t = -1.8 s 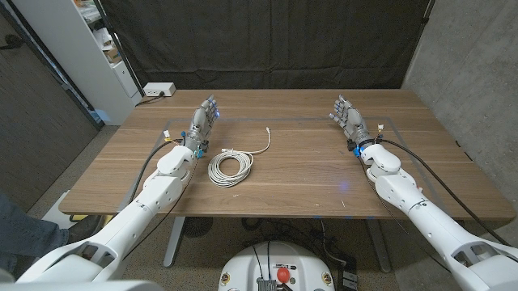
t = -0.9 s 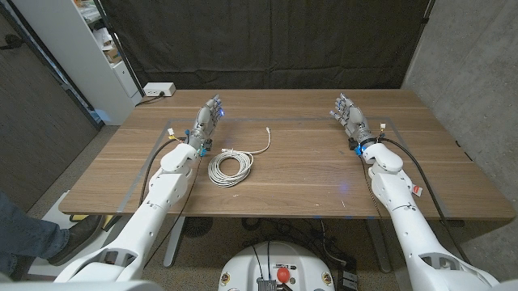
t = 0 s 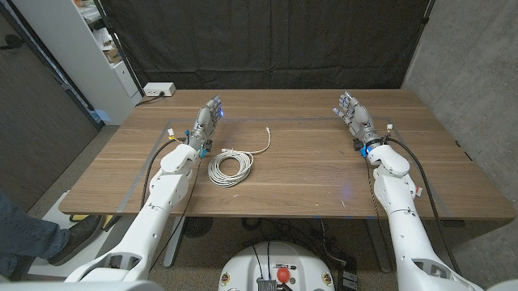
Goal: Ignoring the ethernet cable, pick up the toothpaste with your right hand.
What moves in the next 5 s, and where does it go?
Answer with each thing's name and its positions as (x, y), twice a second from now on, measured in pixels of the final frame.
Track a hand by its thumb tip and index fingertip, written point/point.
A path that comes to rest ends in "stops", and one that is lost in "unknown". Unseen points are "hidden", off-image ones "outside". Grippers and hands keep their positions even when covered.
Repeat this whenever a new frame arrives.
right robot hand: (333, 109)/(346, 91) (337, 110)/(350, 92) (340, 110)/(355, 92) (345, 110)/(360, 93) (349, 110)/(365, 93) (352, 111)/(368, 95) (354, 112)/(371, 96) (357, 113)/(374, 97) (360, 113)/(376, 98) (364, 115)/(379, 99) (369, 116)/(382, 100)

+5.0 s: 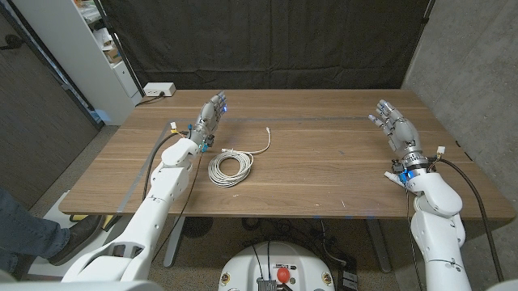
right robot hand: (369, 116)/(382, 100) (374, 120)/(386, 104) (377, 123)/(390, 107) (381, 125)/(393, 110) (384, 127)/(397, 111) (387, 128)/(400, 112) (391, 129)/(402, 114) (394, 131)/(403, 115) (395, 133)/(404, 118) (396, 133)/(405, 120) (397, 134)/(406, 122)

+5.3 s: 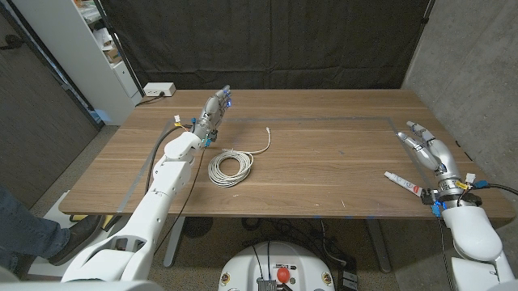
right robot hand: (397, 134)/(407, 123) (396, 136)/(406, 125) (394, 138)/(406, 127) (390, 141)/(404, 129) (390, 146)/(404, 133) (391, 150)/(405, 137) (392, 154)/(405, 141) (390, 158)/(404, 145) (388, 162)/(403, 149) (388, 166)/(402, 153) (388, 169)/(401, 156)

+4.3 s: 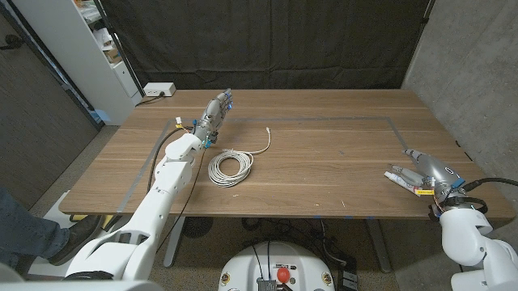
right robot hand: (388, 165)/(402, 151) (388, 168)/(401, 155) (387, 171)/(401, 158) (387, 174)/(400, 162) (388, 177)/(401, 164) (390, 180)/(403, 167) (391, 184)/(404, 172) (390, 186)/(403, 176) stops

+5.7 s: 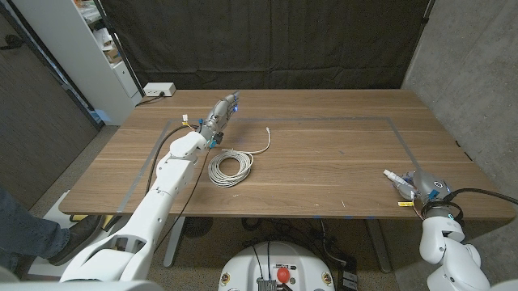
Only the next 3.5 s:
white toothpaste tube: (402, 182) (404, 179) (406, 176) (407, 173) (409, 169) (411, 165) (412, 162) (413, 157)
right robot hand: (393, 182)/(401, 178) (395, 180)/(403, 175) (397, 177)/(406, 173) (400, 173)/(407, 169) (402, 169)/(408, 164) (404, 166)/(410, 161) (405, 162)/(411, 158) (405, 158)/(412, 153)

